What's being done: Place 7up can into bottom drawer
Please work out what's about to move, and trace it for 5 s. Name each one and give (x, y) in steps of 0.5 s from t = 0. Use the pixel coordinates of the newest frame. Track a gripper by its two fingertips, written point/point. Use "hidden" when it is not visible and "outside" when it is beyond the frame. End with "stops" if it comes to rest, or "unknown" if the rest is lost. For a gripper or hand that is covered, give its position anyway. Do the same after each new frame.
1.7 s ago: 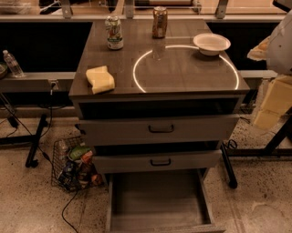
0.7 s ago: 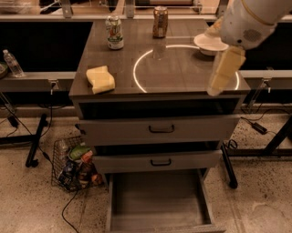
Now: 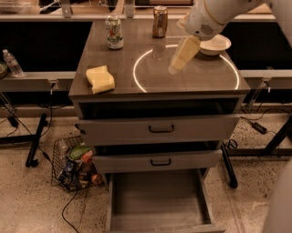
7up can: (115, 33) (115, 33) (115, 33) (115, 33) (115, 33) (115, 33) (115, 33) (114, 33) (113, 32) (117, 31) (125, 32)
robot gripper with yellow fingers: (171, 72)/(177, 23) (159, 67)/(172, 24) (151, 65)/(166, 25) (136, 62)/(154, 23) (123, 57)/(142, 21) (110, 51)/(129, 20) (100, 47)/(119, 18) (95, 41)/(112, 19) (98, 35)/(109, 22) (104, 31)/(111, 20) (112, 32)/(120, 21)

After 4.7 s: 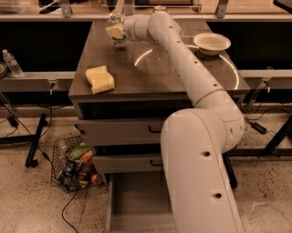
7up can: (118, 30) (128, 33) (138, 36) (150, 43) (152, 49) (154, 54) (170, 68) (190, 97) (208, 124) (204, 133) (198, 152)
robot gripper with yellow fingers: (106, 30)/(112, 20) (115, 33)/(124, 21) (124, 36)/(135, 23) (135, 44)/(147, 30) (138, 50)/(150, 35) (140, 56)/(153, 39) (155, 71)/(169, 51) (175, 102)/(189, 80) (193, 130)/(205, 107) (191, 139)/(202, 117) (186, 159)/(195, 137)

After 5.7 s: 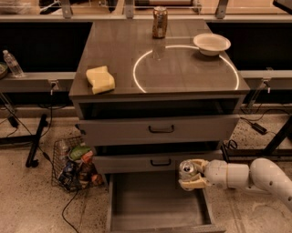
7up can: (188, 175) (182, 187) (178, 189) (169, 193) (159, 197) (152, 197) (146, 197) (145, 197) (147, 198) (149, 199) (149, 199)
robot gripper with yellow fingers: (179, 182)/(184, 162) (174, 193)/(179, 175) (170, 195)/(175, 177) (160, 199)/(165, 182) (151, 203)/(156, 187) (144, 203)/(150, 187) (139, 203)/(145, 187) (138, 202)/(145, 187) (139, 209)/(149, 185) (141, 218)/(154, 183) (150, 218)/(165, 183)

